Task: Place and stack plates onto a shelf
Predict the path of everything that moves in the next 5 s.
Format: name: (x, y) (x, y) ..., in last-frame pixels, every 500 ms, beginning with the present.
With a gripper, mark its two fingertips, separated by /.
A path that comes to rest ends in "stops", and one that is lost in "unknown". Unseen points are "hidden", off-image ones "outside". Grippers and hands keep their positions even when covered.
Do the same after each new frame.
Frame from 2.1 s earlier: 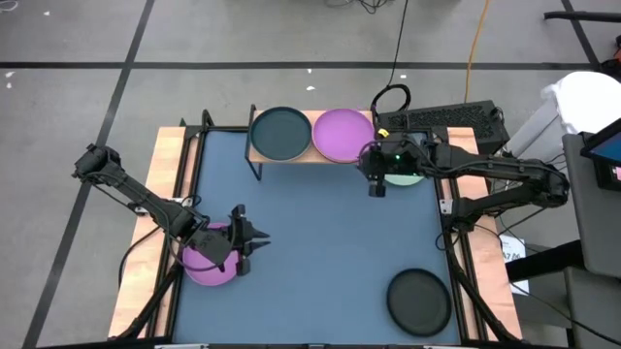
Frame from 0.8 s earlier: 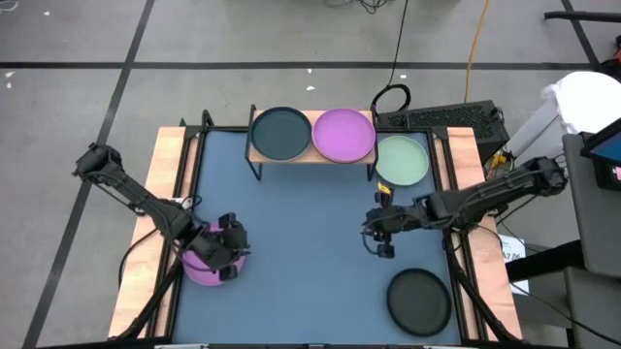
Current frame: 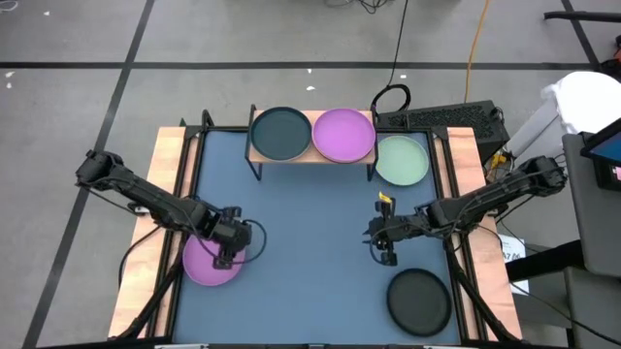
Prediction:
purple plate: (213, 256) (213, 256) (229, 263) (246, 259) (262, 214) (278, 169) (287, 136) (284, 121) (279, 124) (280, 132) (280, 134)
robot's left gripper: (241, 238)/(239, 251) (242, 235)/(238, 248) (242, 243)/(241, 244) (261, 229)/(261, 230) (278, 186)/(278, 187) (276, 139)/(276, 139) (261, 108)/(261, 109) (256, 101)/(257, 101) (255, 106)/(256, 107) (252, 109)/(253, 110) (260, 131)/(261, 132)

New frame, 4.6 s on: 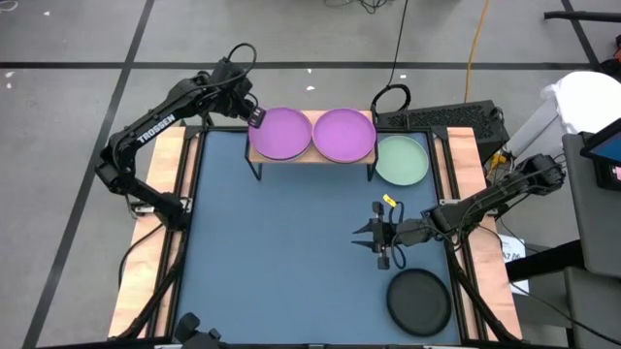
robot's left gripper: (251, 109)/(253, 110) (265, 138)/(266, 139) (254, 140)/(255, 140) (247, 134)/(247, 135) (249, 133)/(249, 133) (249, 138)/(249, 138) (249, 132)/(249, 132) (270, 167)/(270, 167) (272, 184)/(272, 184) (275, 195)/(275, 195) (280, 208)/(280, 208)
robot's right gripper: (351, 241)/(351, 234) (352, 244)/(352, 237) (354, 248)/(353, 241) (354, 248)/(353, 241) (354, 248)/(353, 241) (354, 248)/(353, 241) (354, 248)/(353, 241) (354, 246)/(353, 239) (364, 225)/(365, 218) (385, 207)/(387, 200) (390, 209)/(393, 202)

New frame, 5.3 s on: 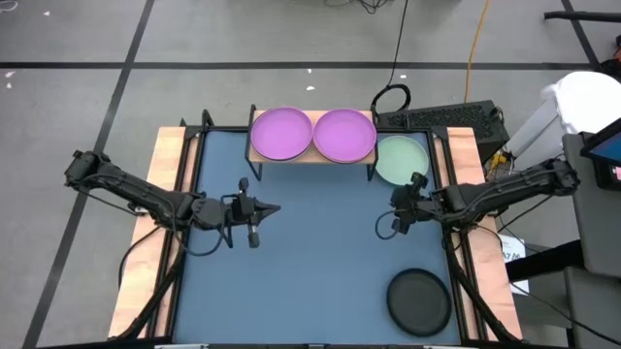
light green plate: (402, 160) (402, 160) (402, 160) (402, 160) (402, 161) (402, 166) (401, 175) (401, 185) (390, 194) (379, 199) (366, 194)
robot's left gripper: (280, 208)/(280, 208) (280, 208)/(280, 208) (280, 208)/(280, 208) (280, 208)/(280, 208) (280, 209)/(280, 209) (280, 209)/(280, 209) (280, 209)/(280, 209) (280, 209)/(280, 209) (279, 205)/(279, 205) (276, 185)/(276, 185) (287, 162)/(288, 162)
robot's right gripper: (389, 203)/(393, 194) (386, 197)/(390, 188) (389, 188)/(396, 177) (386, 190)/(392, 180) (387, 191)/(390, 184) (387, 191)/(388, 190) (384, 196)/(384, 196) (384, 201)/(384, 201) (379, 213)/(379, 213) (373, 224)/(373, 224) (364, 228)/(364, 228)

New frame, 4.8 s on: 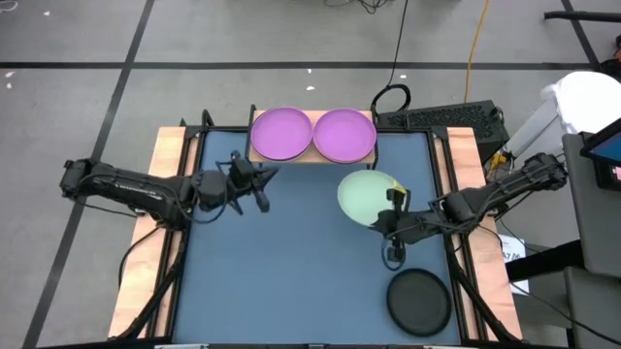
light green plate: (371, 198) (358, 189) (361, 179) (362, 176) (362, 176) (362, 176) (362, 176) (362, 175) (362, 162) (360, 122) (352, 106)
robot's left gripper: (278, 169)/(279, 169) (296, 156)/(296, 157) (307, 147)/(307, 148) (303, 143)/(304, 143) (304, 144)/(304, 144) (306, 143)/(306, 143) (306, 145)/(306, 145) (306, 147)/(306, 147) (298, 147)/(298, 147) (288, 164)/(288, 165) (283, 170)/(283, 170)
robot's right gripper: (369, 227)/(369, 227) (359, 221)/(359, 221) (359, 210)/(359, 210) (359, 210)/(359, 210) (359, 210)/(359, 210) (359, 210)/(359, 210) (359, 211)/(359, 211) (359, 211)/(359, 211) (356, 198)/(356, 198) (347, 155)/(347, 155) (336, 135)/(336, 135)

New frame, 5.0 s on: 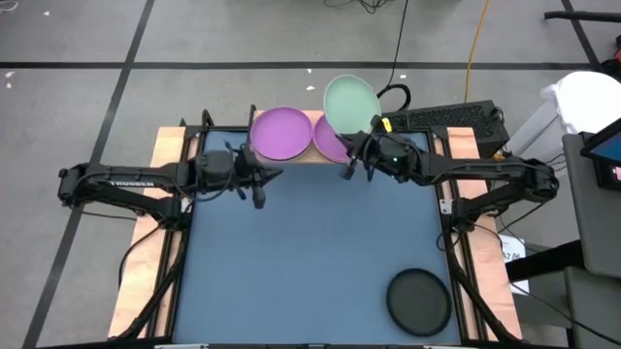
light green plate: (352, 106) (348, 113) (350, 119) (352, 125) (352, 127) (352, 127) (351, 128) (345, 131) stops
robot's left gripper: (283, 170)/(283, 170) (280, 182)/(281, 182) stops
robot's right gripper: (336, 135)/(336, 135) (332, 139)/(332, 139) (334, 144)/(334, 144) (332, 147)/(332, 146) (348, 138)/(348, 137) (380, 121)/(380, 121) (384, 126)/(384, 126) (378, 129)/(378, 129) stops

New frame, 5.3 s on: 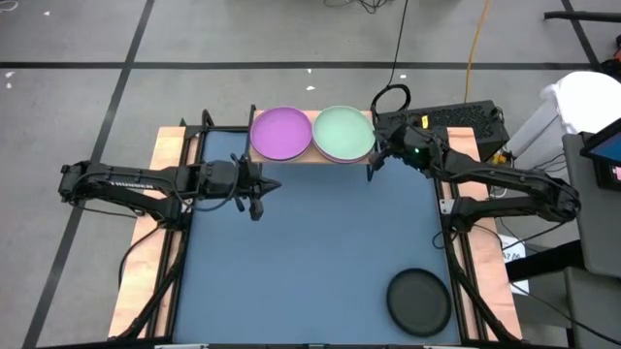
robot's left gripper: (281, 184)/(281, 184) (290, 180)/(290, 180) (293, 179)/(293, 179) (293, 179)/(293, 179) (293, 180)/(293, 180) (298, 151)/(298, 151) (318, 132)/(318, 132) (316, 130)/(316, 130) (315, 132)/(315, 132) (313, 147)/(313, 147) (321, 198)/(321, 198)
robot's right gripper: (374, 131)/(374, 131) (342, 150)/(342, 150) (333, 151)/(333, 151) (334, 153)/(334, 153) (335, 154)/(335, 154) (355, 175)/(355, 175) (361, 224)/(361, 224) (364, 234)/(364, 234) (364, 233)/(364, 233) (378, 228)/(378, 228) (399, 255)/(399, 254)

